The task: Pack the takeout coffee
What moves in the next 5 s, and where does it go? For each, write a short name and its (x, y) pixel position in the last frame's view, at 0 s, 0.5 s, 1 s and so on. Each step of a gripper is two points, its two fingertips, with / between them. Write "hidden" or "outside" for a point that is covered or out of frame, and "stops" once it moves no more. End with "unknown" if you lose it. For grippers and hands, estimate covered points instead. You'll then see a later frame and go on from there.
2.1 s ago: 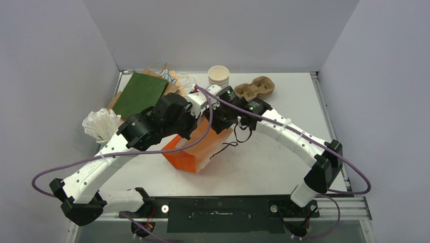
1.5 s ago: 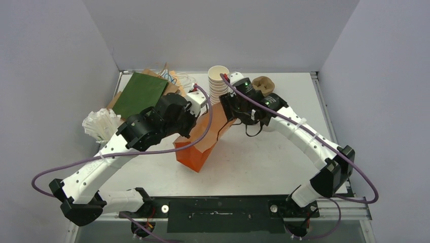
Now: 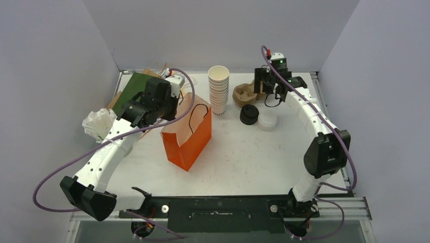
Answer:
orange paper bag: (187, 132) (181, 118) (180, 114) (178, 112) (177, 111) stops
brown pulp cup carrier: (253, 92) (253, 92) (253, 92) (254, 91) (254, 91) (254, 91) (255, 92) (255, 92) (255, 92) (263, 94) (277, 98)
stack of brown pulp cup carriers: (254, 94) (254, 94) (254, 94) (254, 94) (254, 94) (254, 94) (254, 94) (254, 94) (254, 94) (263, 96) (277, 100)
left gripper: (176, 111)/(178, 109) (170, 97)/(172, 95) (166, 93)/(168, 89) (162, 91)/(165, 84) (159, 89)/(162, 79) (161, 89)/(165, 79) (173, 95)/(178, 84) (179, 98)/(186, 87) (179, 98)/(186, 87) (181, 99)/(187, 87) (183, 101)/(190, 89)
right gripper: (256, 93)/(266, 93) (250, 92)/(261, 92) (250, 91)/(260, 91) (251, 91)/(259, 91) (252, 91)/(259, 91) (253, 89)/(260, 89) (252, 86)/(263, 86) (250, 88)/(262, 88) (252, 92)/(262, 92) (260, 96)/(268, 96) (274, 100)/(280, 100)

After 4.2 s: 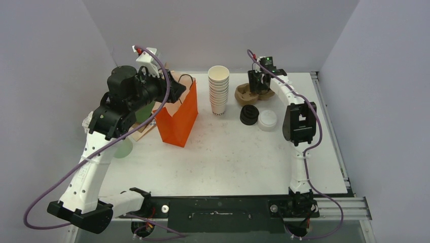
brown pulp cup carrier: (255, 93) (269, 96) (290, 101) (297, 103) stops
stack of brown pulp cup carriers: (255, 95) (269, 98) (290, 103) (297, 105) stops
left gripper: (179, 98)/(186, 87) (182, 100)/(189, 88) (184, 102)/(192, 90) (224, 132)/(232, 124) (249, 146)/(258, 138) (269, 119)/(275, 112) (268, 114)/(276, 107) (267, 110)/(275, 104) stops
right gripper: (253, 93)/(261, 93) (266, 98)/(274, 98) (284, 102)/(290, 103) (294, 111)/(299, 106) (298, 107)/(302, 102) (292, 105)/(298, 101) stops

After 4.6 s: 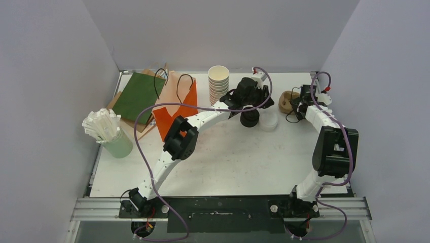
brown pulp cup carrier: (299, 103) (299, 102) (299, 102) (298, 102) (296, 103) (295, 105) (295, 109) (296, 112) stops
stack of brown pulp cup carriers: (299, 105) (299, 104) (299, 104) (298, 104) (296, 105) (295, 107) (295, 111) (296, 114) stops
right gripper: (292, 103)/(298, 100) (293, 103)/(299, 100) (294, 103)/(299, 99) (294, 103)/(300, 100) (294, 105)/(299, 101) (291, 107)/(297, 104) (285, 110)/(292, 109) (278, 113)/(287, 115) (275, 116)/(286, 119) stops

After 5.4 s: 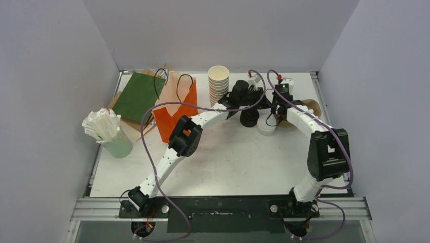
brown pulp cup carrier: (298, 113) (296, 113) (296, 113) (296, 113) (295, 114) (294, 114) (296, 110) (300, 103) (303, 107) (286, 122) (269, 136)
left gripper: (270, 110)/(275, 106) (273, 112)/(277, 108) (273, 112)/(277, 108) (273, 110)/(277, 106) (273, 112)/(277, 108) (273, 112)/(276, 108) (272, 112)/(275, 108) (274, 111)/(278, 107) (278, 107)/(286, 101) (256, 117)/(264, 111) (234, 128)/(242, 120)
right gripper: (275, 117)/(284, 119) (277, 117)/(284, 119) (277, 117)/(284, 119) (276, 117)/(283, 119) (278, 119)/(284, 120) (281, 116)/(286, 117) (288, 105)/(293, 106) (297, 101)/(302, 102) (302, 105)/(306, 106) (282, 117)/(287, 118) (263, 129)/(268, 129)

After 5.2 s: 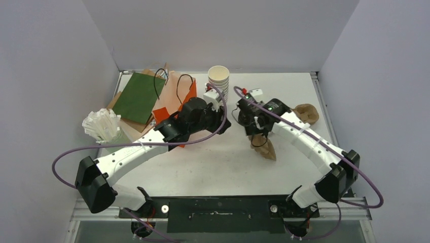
orange paper bag: (176, 109) (176, 109) (176, 109) (176, 109) (176, 109) (176, 109) (176, 117) (175, 126) (179, 136) (184, 143) (180, 144)
brown pulp cup carrier: (261, 143) (249, 157) (249, 157) (249, 158) (249, 157) (244, 140) (230, 123) (214, 106) (201, 97) (194, 108) (189, 114)
left gripper: (224, 133)/(231, 124) (207, 132)/(216, 121) (188, 124)/(195, 113) (165, 107)/(171, 96) (161, 101)/(166, 90) (164, 94)/(168, 84) (168, 96)/(171, 88) (172, 101)/(174, 96) (177, 108)/(180, 105) (178, 117)/(180, 114) (173, 123)/(175, 119)
right gripper: (253, 135)/(259, 135) (237, 138)/(255, 138) (242, 154)/(256, 153) (241, 158)/(251, 157) (244, 158)/(250, 156) (241, 142)/(246, 141) (228, 123)/(232, 123) (212, 103)/(215, 106) (200, 92)/(202, 97) (192, 103)/(194, 107) (185, 110)/(188, 113)

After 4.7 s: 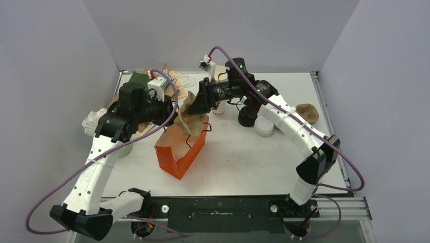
brown pulp cup carrier: (191, 114) (187, 115) (185, 120) (188, 114) (196, 101) (199, 100) (203, 102) (206, 103) (199, 115) (191, 128) (189, 133)
right gripper: (187, 110)/(190, 113) (183, 110)/(185, 113) (180, 115)/(183, 118) (184, 109)/(187, 113) (193, 96)/(195, 100) (196, 98)/(199, 101) (199, 102)/(203, 103) (202, 106)/(207, 105) (194, 119)/(199, 116) (187, 129)/(192, 126) (188, 130)/(192, 128)

